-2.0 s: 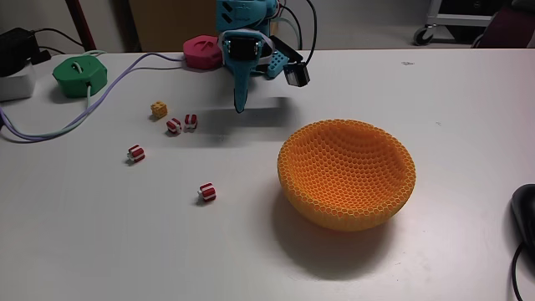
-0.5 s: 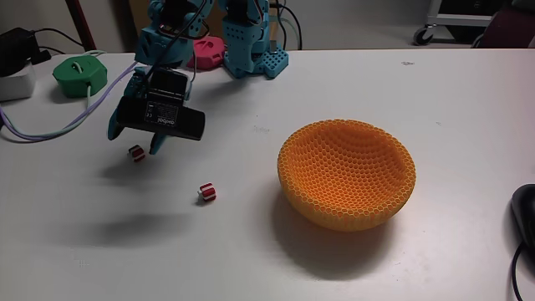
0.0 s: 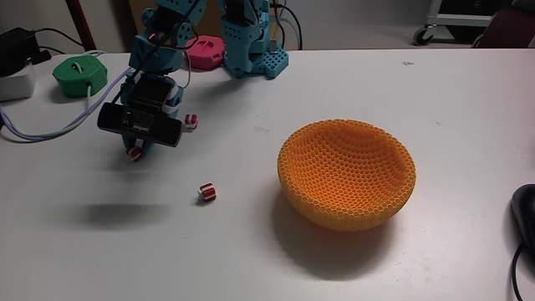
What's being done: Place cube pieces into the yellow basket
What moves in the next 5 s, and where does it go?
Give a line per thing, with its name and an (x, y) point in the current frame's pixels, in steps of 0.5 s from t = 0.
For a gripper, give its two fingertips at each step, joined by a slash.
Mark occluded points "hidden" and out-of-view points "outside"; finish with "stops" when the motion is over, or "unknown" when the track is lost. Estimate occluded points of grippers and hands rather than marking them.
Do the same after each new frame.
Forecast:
red and white striped cube: (135, 153) (153, 154) (320, 147) (329, 166) (339, 184) (339, 184) (339, 184) (339, 186) stops
red and white striped cube: (207, 192) (207, 192) (207, 192) (207, 192) (207, 192) (207, 191) (236, 176) (347, 147) (347, 175) (338, 179) (338, 179)
teal robot gripper: (129, 154)/(141, 156) (147, 153)/(163, 154) (310, 148)/(326, 143) (247, 157)/(278, 156) (184, 166)/(229, 169) (186, 189)/(220, 191) (224, 181)/(244, 179) (323, 146)/(350, 139) (237, 128)/(284, 128) (147, 109)/(190, 118) (146, 114)/(183, 123)

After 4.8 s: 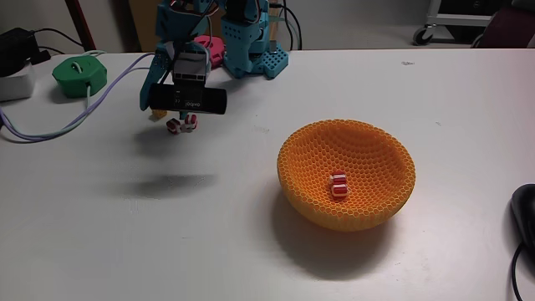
red and white striped cube: (174, 125) (173, 126) (184, 124) (254, 150) (351, 190) stops
red and white striped cube: (191, 121) (196, 122) (199, 120) (200, 119) (200, 119) (200, 119) (194, 119) (195, 119) (217, 117) (301, 165) (323, 186)
teal robot gripper: (143, 110)/(182, 120) (151, 120)/(183, 128) (169, 124)/(195, 127) (233, 134)/(262, 133) (249, 128)/(293, 129) (173, 110)/(215, 116) (168, 115)/(203, 119) (183, 121)/(205, 122) (208, 122)/(225, 123) (291, 143)/(322, 137) (205, 115)/(243, 119)

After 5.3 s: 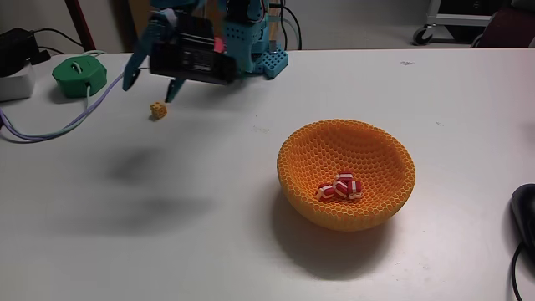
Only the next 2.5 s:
yellow cube: (159, 110) (159, 110) (159, 110) (160, 111) (231, 139) (301, 166)
teal robot gripper: (125, 90)/(167, 103) (133, 95)/(166, 106) (142, 102)/(166, 110) (152, 111)/(166, 115) (216, 122)/(237, 122) (279, 133)/(307, 129)

